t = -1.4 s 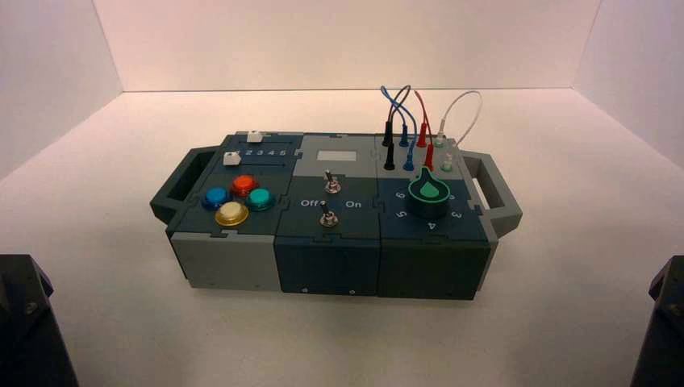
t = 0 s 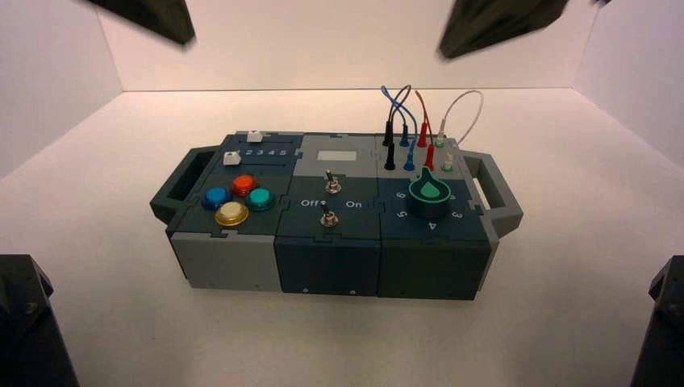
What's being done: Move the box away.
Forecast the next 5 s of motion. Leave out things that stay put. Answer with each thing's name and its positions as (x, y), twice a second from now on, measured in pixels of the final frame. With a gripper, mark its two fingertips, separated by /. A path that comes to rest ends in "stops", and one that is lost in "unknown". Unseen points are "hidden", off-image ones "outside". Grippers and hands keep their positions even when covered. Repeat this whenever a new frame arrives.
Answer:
control box with buttons: (335, 208) (335, 208) (335, 208) (335, 208) (335, 208) (335, 208) (335, 199) (337, 178) (340, 155) (339, 140) (339, 139)
robot's left gripper: (167, 24)/(167, 24) (175, 168)/(176, 168) (204, 240)/(204, 240) (225, 275)/(225, 275) (238, 271)/(238, 271) (222, 260)/(223, 260) (225, 271)/(225, 271) (233, 227)/(233, 227) (256, 201)/(256, 201) (254, 178)/(254, 178) (225, 123)/(225, 123)
robot's right gripper: (462, 39)/(462, 39) (420, 177)/(420, 177) (445, 253)/(446, 253) (451, 283)/(452, 283) (423, 297)/(424, 297) (423, 292)/(424, 292) (419, 272)/(419, 272) (428, 247)/(428, 247) (426, 222)/(426, 222) (421, 208)/(421, 208) (451, 166)/(451, 166)

